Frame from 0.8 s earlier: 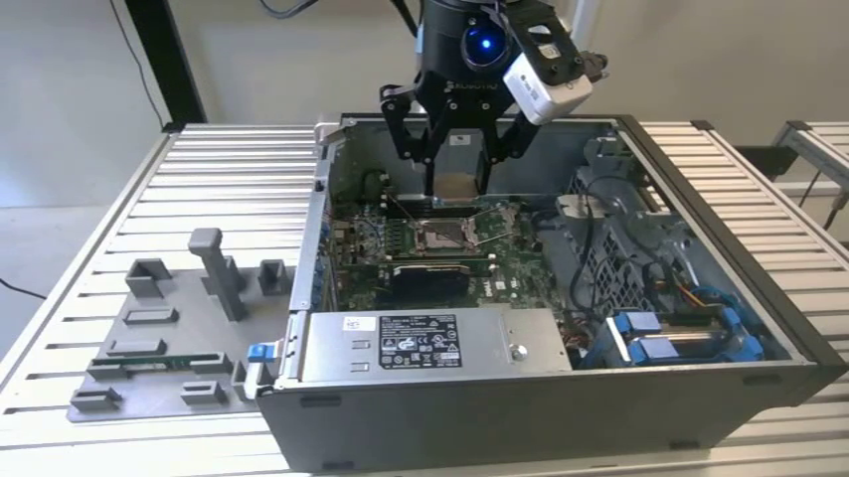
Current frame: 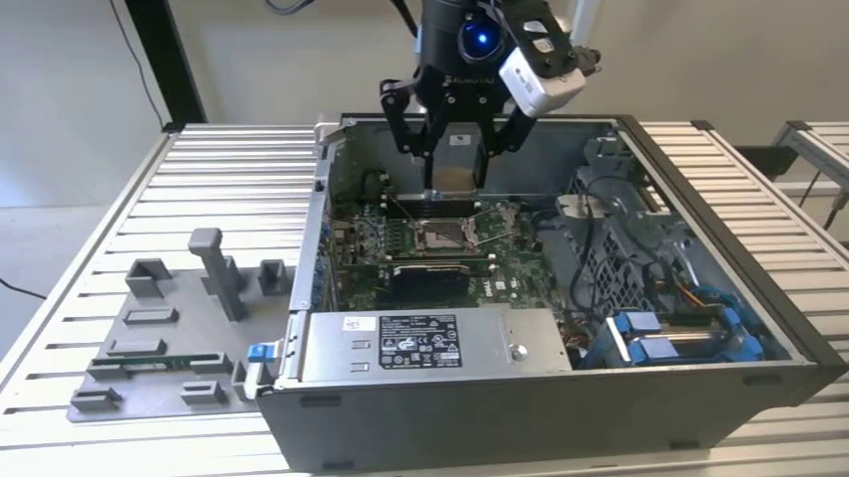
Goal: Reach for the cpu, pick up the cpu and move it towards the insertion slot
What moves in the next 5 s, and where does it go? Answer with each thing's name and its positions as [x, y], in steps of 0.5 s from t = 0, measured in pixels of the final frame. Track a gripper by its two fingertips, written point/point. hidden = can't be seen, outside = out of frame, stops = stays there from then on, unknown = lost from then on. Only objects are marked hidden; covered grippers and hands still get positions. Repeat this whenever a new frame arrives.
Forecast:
square metallic CPU: [454, 180] [452, 175] [451, 170] [450, 168] [449, 165] [448, 162] [448, 159] [447, 155] stops
gripper: [454, 191]/[454, 191] [453, 187]/[453, 187] [451, 182]/[451, 182] [451, 178]/[451, 178] [450, 175]/[450, 175] [449, 172]/[449, 172] [448, 168]/[448, 168] [448, 163]/[448, 163] [447, 160]/[447, 160] stops

